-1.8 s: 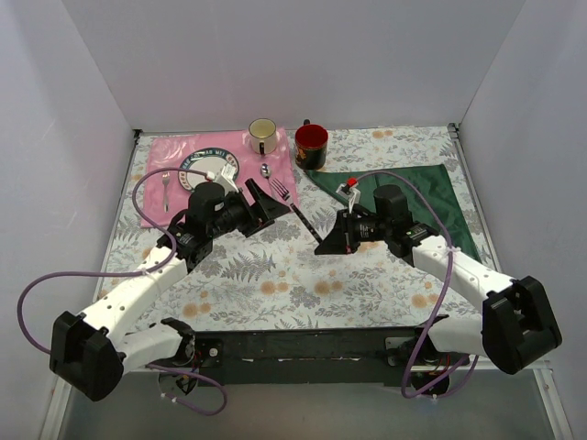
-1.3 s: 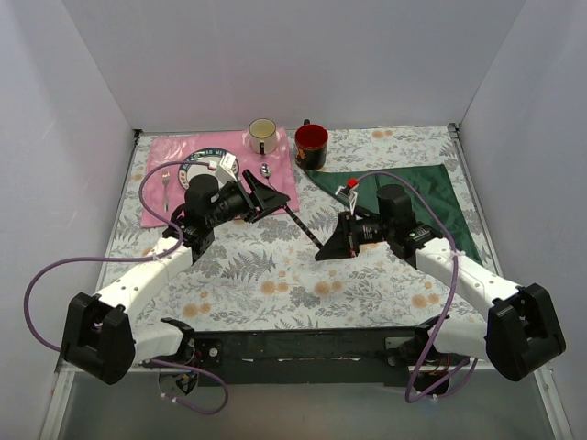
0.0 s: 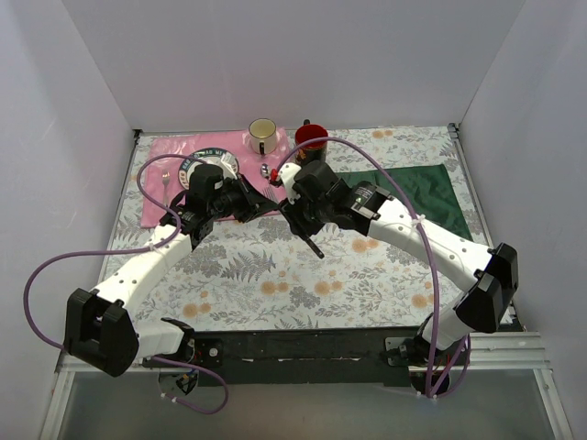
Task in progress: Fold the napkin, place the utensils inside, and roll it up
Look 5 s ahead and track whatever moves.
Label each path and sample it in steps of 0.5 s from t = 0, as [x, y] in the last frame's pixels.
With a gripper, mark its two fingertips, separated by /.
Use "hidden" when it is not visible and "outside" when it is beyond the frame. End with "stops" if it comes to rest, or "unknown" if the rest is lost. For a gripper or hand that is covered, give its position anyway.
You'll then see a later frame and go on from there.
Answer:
dark-handled fork: [294, 223] [294, 221] [363, 213] [393, 212] [395, 218] [396, 223] stops
robot's left gripper: [276, 206]/[278, 204] [275, 205]/[276, 203] [253, 201]/[276, 188] [254, 212]/[278, 203] [256, 215]/[280, 206] [258, 215]/[281, 207] [259, 215]/[282, 207] [259, 216]/[282, 207] [259, 216]/[282, 208] [281, 211]/[300, 205] [301, 193]/[313, 189]
robot's right gripper: [292, 230]/[301, 220] [296, 224]/[296, 224] [384, 215]/[384, 215] [396, 215]/[396, 215] [398, 219]/[398, 219] [398, 224]/[398, 224] [399, 227]/[399, 227] [399, 227]/[399, 227] [397, 228]/[402, 222] [380, 200]/[409, 191] [377, 215]/[408, 211]

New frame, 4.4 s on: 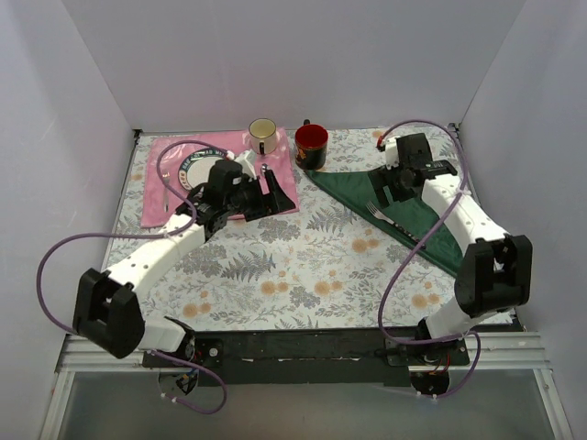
dark green napkin: [411, 208] [411, 208] [411, 208] [411, 208] [412, 208] [420, 212] [425, 215] stops
robot's left gripper: [274, 211]/[295, 205] [298, 197]/[310, 194] [308, 180]/[315, 177] [309, 177]/[314, 174] [315, 178]/[316, 178] [353, 191]/[354, 191] [376, 197]/[378, 197] [401, 197]/[402, 197] [404, 209]/[407, 209] [409, 216]/[411, 216] [411, 219]/[414, 219]
robot's right gripper: [383, 202]/[412, 190] [377, 216]/[407, 211] [377, 215]/[408, 210] [378, 213]/[409, 207] [378, 212]/[408, 206] [381, 209]/[412, 205] [391, 203]/[424, 202] [393, 202]/[427, 201] stops

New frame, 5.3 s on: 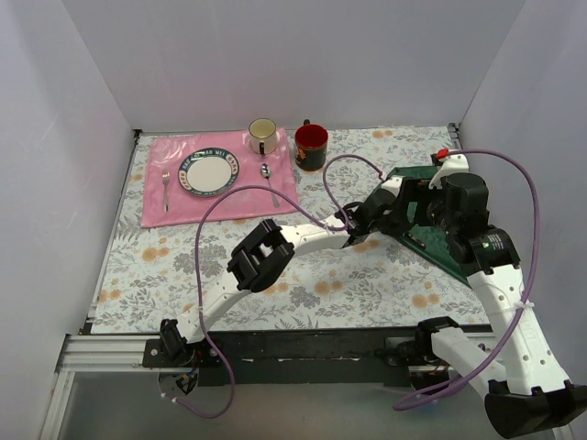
dark green napkin: [427, 216] [427, 216] [425, 216] [425, 216] [425, 216] [425, 216] [425, 216] [424, 215] [419, 211] [412, 207] [410, 205]
robot's left gripper: [409, 226]/[412, 227] [404, 231]/[418, 235] [374, 232]/[392, 233] [305, 214]/[325, 210] [295, 225]/[315, 225] [292, 226]/[313, 227] [292, 226]/[313, 227] [293, 227]/[314, 228] [295, 230]/[316, 231] stops
robot's right gripper: [395, 202]/[429, 201] [395, 202]/[429, 203] [415, 174]/[450, 184] [453, 249]/[465, 265] [488, 288]/[493, 307] [489, 295]/[493, 313] [492, 286]/[496, 304] [491, 289]/[491, 289] [469, 225]/[469, 225] [416, 203]/[416, 203] [399, 193]/[399, 193]

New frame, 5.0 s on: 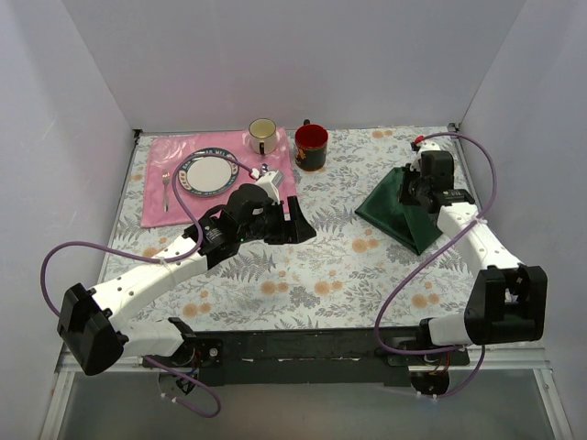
dark green napkin: [410, 205] [410, 205] [409, 205] [409, 205] [409, 205] [409, 205] [409, 205] [409, 205] [405, 208] [397, 213] [389, 218]
robot's left gripper: [296, 233]/[316, 232] [296, 233]/[316, 232] [296, 233]/[316, 231] [297, 231]/[317, 230] [319, 233]/[342, 232] [340, 226]/[361, 225] [348, 222]/[368, 220] [341, 229]/[361, 227] [339, 225]/[360, 222] [328, 226]/[350, 223] [340, 227]/[353, 224]
robot's right gripper: [399, 193]/[399, 193] [383, 197]/[383, 197] [375, 204]/[375, 204] [363, 204]/[379, 203] [430, 198]/[448, 204] [408, 207]/[416, 209] [398, 210]/[402, 210] [393, 218]/[397, 219] [389, 223]/[392, 224] [369, 234]/[373, 235] [386, 220]/[395, 221]

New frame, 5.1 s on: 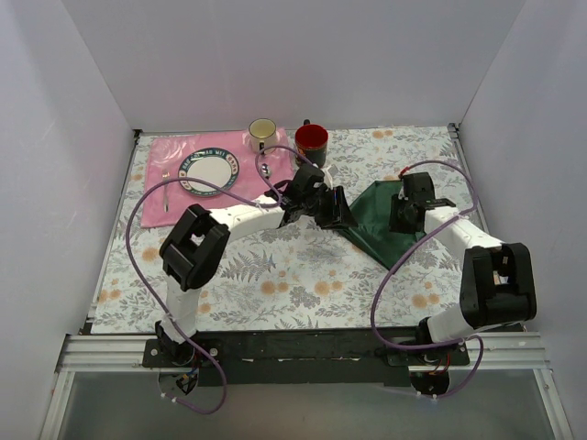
robot's left gripper: [349, 227]/[358, 225] [348, 232]/[356, 230] [341, 226]/[351, 224] [310, 223]/[321, 221] [305, 225]/[316, 223] [304, 229]/[315, 226] [303, 229]/[314, 226] [303, 229]/[314, 226] [305, 227]/[316, 224] [306, 228]/[317, 224] [316, 240]/[332, 231]
robot's right gripper: [391, 229]/[397, 229] [394, 238]/[398, 239] [384, 228]/[401, 226] [367, 244]/[383, 233] [359, 256]/[372, 243] [366, 260]/[377, 246] [370, 255]/[378, 244] [369, 253]/[377, 242] [366, 250]/[373, 243] [365, 247]/[367, 244] [364, 245]/[366, 243]

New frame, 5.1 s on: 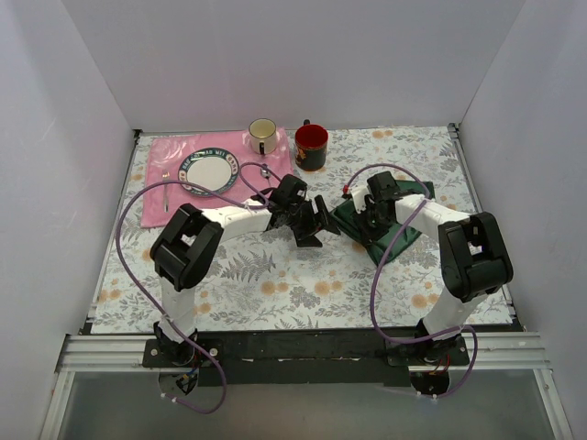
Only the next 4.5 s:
robot's left gripper: [321, 244]/[339, 232] [327, 244]/[344, 226] [334, 238]/[350, 219] [344, 237]/[357, 223] [348, 235]/[356, 227] [351, 233]/[353, 231] [354, 233]/[356, 231] [353, 234]/[355, 232] [352, 234]/[354, 232] [335, 236]/[349, 223]
robot's right gripper: [362, 243]/[365, 241] [358, 242]/[361, 240] [358, 242]/[361, 240] [358, 242]/[361, 241] [357, 244]/[359, 242] [358, 244]/[360, 242] [358, 252]/[368, 246] [356, 254]/[366, 247] [360, 249]/[363, 247] [350, 245]/[353, 243]

